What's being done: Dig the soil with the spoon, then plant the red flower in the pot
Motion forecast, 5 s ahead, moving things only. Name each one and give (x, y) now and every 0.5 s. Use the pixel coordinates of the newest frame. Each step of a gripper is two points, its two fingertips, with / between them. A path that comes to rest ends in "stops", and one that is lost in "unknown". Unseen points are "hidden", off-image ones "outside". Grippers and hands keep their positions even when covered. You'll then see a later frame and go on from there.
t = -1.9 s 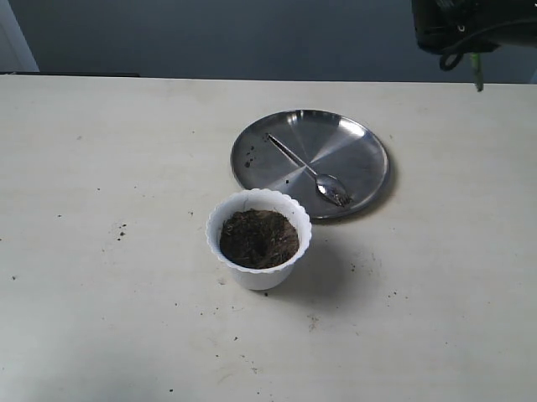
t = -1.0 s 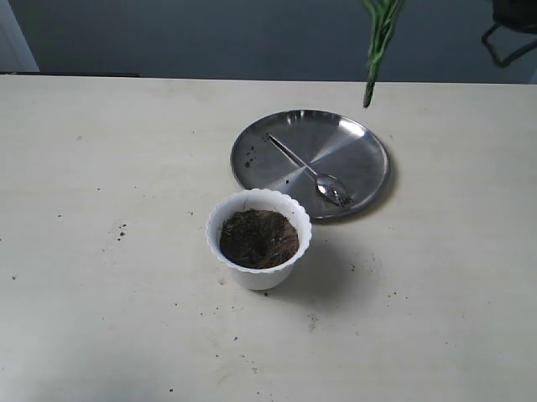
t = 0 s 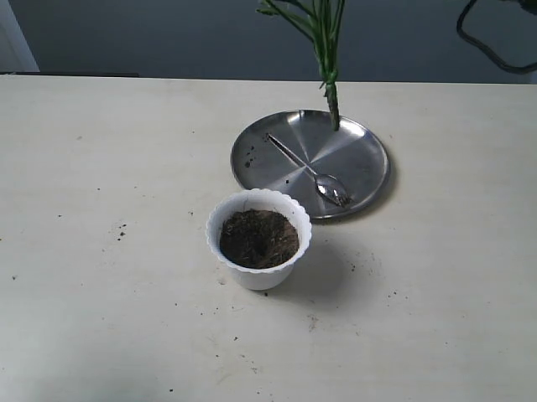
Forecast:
red flower with green leaf and stems: (319, 38) (281, 50) (267, 91) (253, 113) (245, 100) (235, 111) (243, 117) (251, 120) (247, 122) (251, 122) (213, 124)
robot's right gripper: outside outside (225, 99)/(230, 96) (223, 129)/(227, 127) (217, 112)/(221, 109) (208, 134)/(212, 131) (216, 146)/(220, 143) (222, 151)/(226, 149) (219, 155)/(223, 152) (221, 152)/(225, 150) (212, 190)/(238, 173)

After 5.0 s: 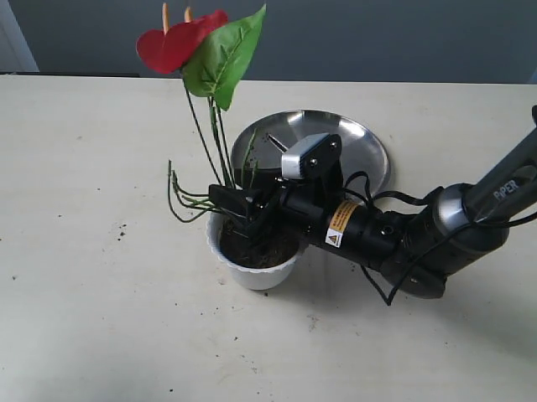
robot's right gripper: (212, 190)/(238, 173) (217, 187)/(244, 170) (222, 192)/(251, 173) (235, 188)/(268, 165) (279, 200)/(307, 180) (382, 188)/(386, 183) (480, 153)/(480, 147) (525, 150)/(524, 144) outside outside outside

